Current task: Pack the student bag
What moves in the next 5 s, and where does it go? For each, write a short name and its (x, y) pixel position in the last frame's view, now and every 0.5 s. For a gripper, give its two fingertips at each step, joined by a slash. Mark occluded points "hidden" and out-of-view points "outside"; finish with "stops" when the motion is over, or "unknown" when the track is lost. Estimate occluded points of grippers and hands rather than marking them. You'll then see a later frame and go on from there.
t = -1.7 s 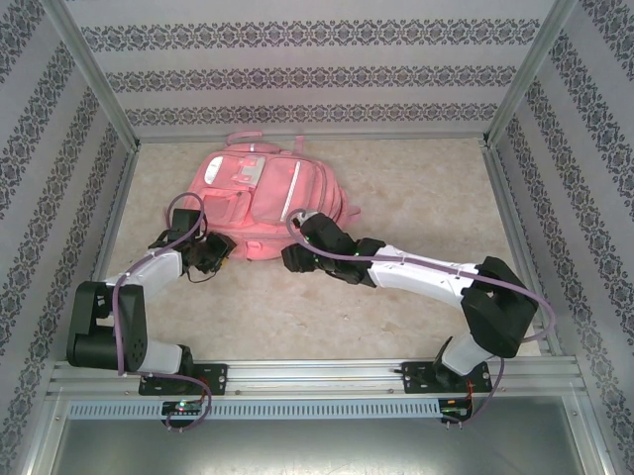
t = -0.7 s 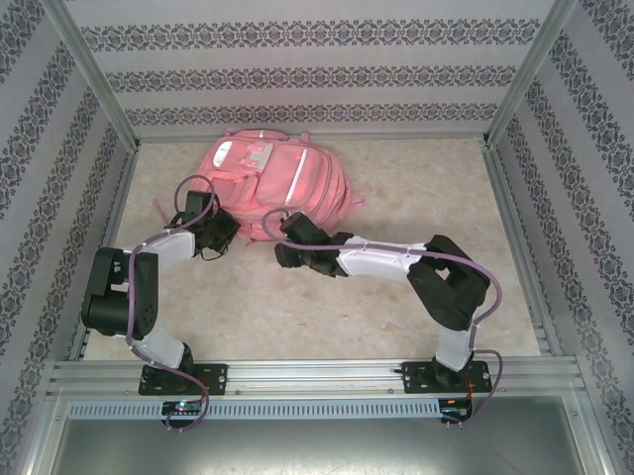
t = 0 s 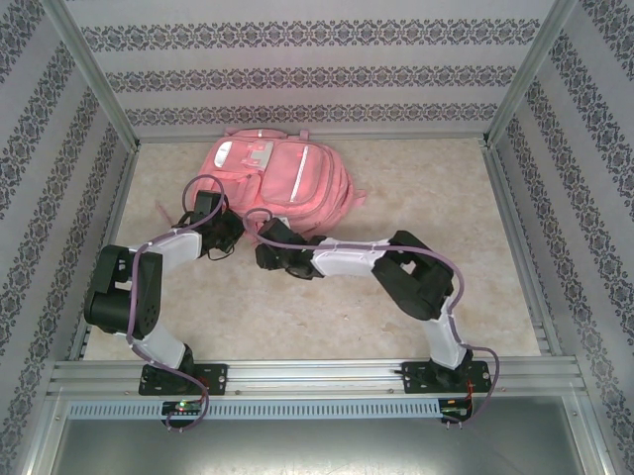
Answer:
pink backpack: (273, 183) (275, 181) (277, 179) (277, 176) (278, 174) (279, 173) (279, 173) (279, 173) (272, 178) (258, 183) (253, 185)
robot's left gripper: (242, 229)/(243, 228) (246, 224)/(247, 223) (246, 224)/(247, 223) (242, 222)/(243, 222) (241, 216)/(242, 215) (243, 214)/(244, 213) (243, 214)/(244, 213) (243, 213)/(244, 213) (232, 216)/(232, 216) (210, 223)/(210, 223) (207, 240)/(215, 229)
robot's right gripper: (264, 253)/(275, 252) (252, 243)/(262, 243) (260, 238)/(260, 238) (282, 248)/(282, 248) (282, 243)/(291, 243) (253, 227)/(268, 227) (254, 229)/(264, 229) (261, 228)/(261, 228) (296, 236)/(296, 236) (308, 242)/(308, 242) (291, 251)/(291, 251)

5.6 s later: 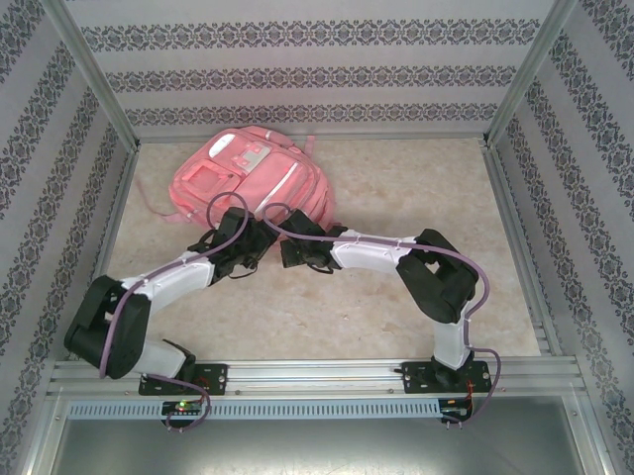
pink backpack: (253, 185) (251, 186) (237, 199) (223, 212) (220, 215) (220, 215) (220, 215) (222, 214) (223, 214) (228, 214) (244, 215)
robot's left gripper: (263, 250)/(276, 233) (264, 242)/(264, 241) (214, 255)/(215, 254) (172, 270)/(179, 260) (215, 280)/(223, 265) (234, 272)/(239, 261) (227, 270)/(227, 269) (199, 273)/(199, 272) (200, 269)/(200, 268) (234, 266)/(235, 265) (284, 252)/(295, 244)
robot's right gripper: (291, 252)/(291, 252) (292, 249)/(292, 249) (303, 243)/(303, 243) (262, 268)/(262, 268) (262, 268)/(262, 268) (262, 269)/(262, 269) (277, 254)/(277, 254) (292, 230)/(292, 230) (293, 218)/(295, 218) (332, 191)/(347, 192) (371, 190)/(397, 194)

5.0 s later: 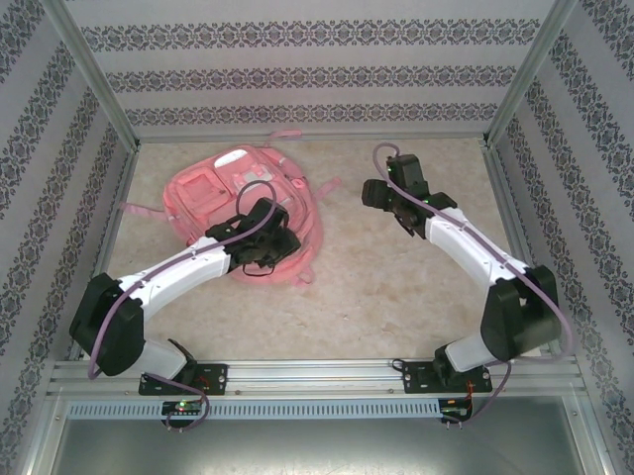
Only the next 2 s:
pink backpack: (244, 215) (244, 215) (244, 215) (253, 211) (256, 210)
robot's left gripper: (284, 252)/(294, 245) (227, 213)/(262, 199) (159, 238)/(194, 227) (173, 224)/(207, 218) (180, 219)/(214, 217)
robot's right gripper: (371, 190)/(396, 193) (403, 200)/(439, 208) (422, 214)/(459, 219) (415, 219)/(449, 222) (413, 213)/(447, 215)

